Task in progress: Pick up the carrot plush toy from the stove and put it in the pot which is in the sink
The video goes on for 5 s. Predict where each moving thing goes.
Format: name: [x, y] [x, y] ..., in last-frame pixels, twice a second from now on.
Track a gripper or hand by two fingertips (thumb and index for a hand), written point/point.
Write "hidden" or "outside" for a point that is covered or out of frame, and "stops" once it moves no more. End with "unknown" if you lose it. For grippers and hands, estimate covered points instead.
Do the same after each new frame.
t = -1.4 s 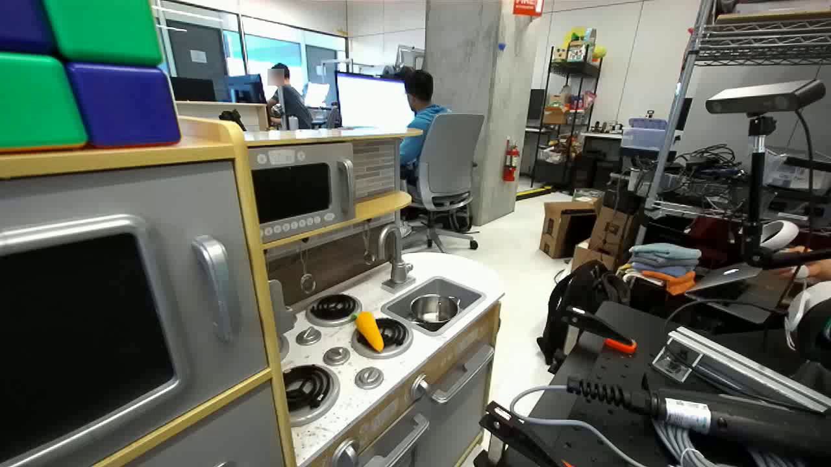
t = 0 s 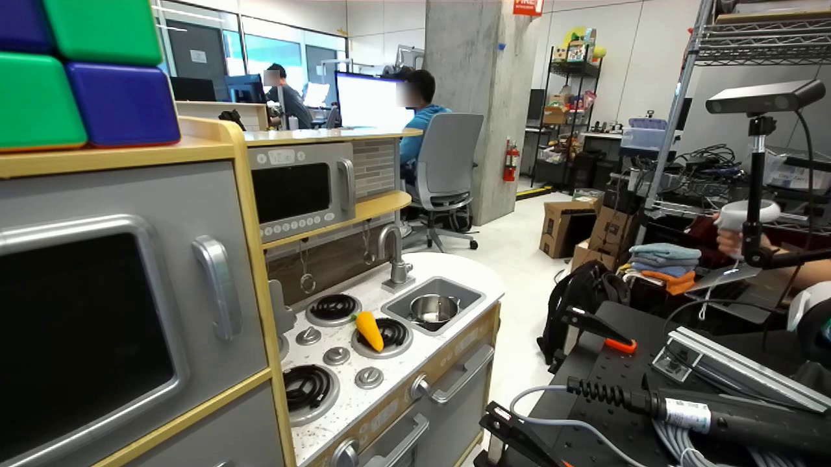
human hand: [735, 227]/[717, 228] [709, 303]/[690, 306] [720, 236]/[702, 236] [761, 227]/[742, 231] [737, 258]/[717, 262] [728, 262]/[709, 266] [806, 206]/[788, 212] [804, 250]/[784, 258] [790, 284]/[770, 294] [783, 291]/[763, 301] outside
gripper: outside [540, 107]/[496, 108] [502, 170]/[462, 187] [498, 167]/[458, 184] [467, 222]/[426, 239] [415, 267]/[371, 282] [399, 265]/[356, 280] [394, 273]/[351, 286] [379, 297]/[338, 307] [376, 305]/[336, 316] [387, 316]/[349, 330]

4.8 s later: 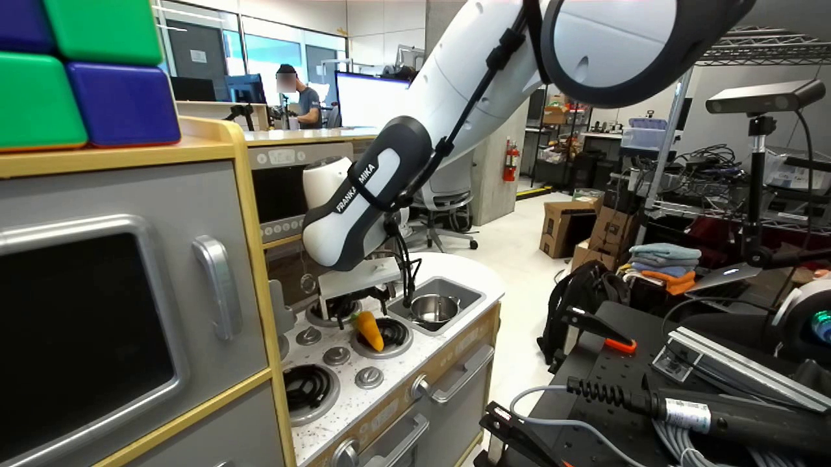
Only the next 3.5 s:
orange carrot plush toy: [369, 331] [371, 329] [377, 324] [394, 305] [415, 294] [437, 296] [434, 289] [437, 304]
gripper: [383, 312]/[345, 325] [389, 320]/[358, 332] [383, 325]/[373, 329] [394, 302]/[390, 303] [426, 293]/[422, 294] [444, 298]/[440, 298] [443, 292]/[434, 292] [448, 291]/[421, 291]

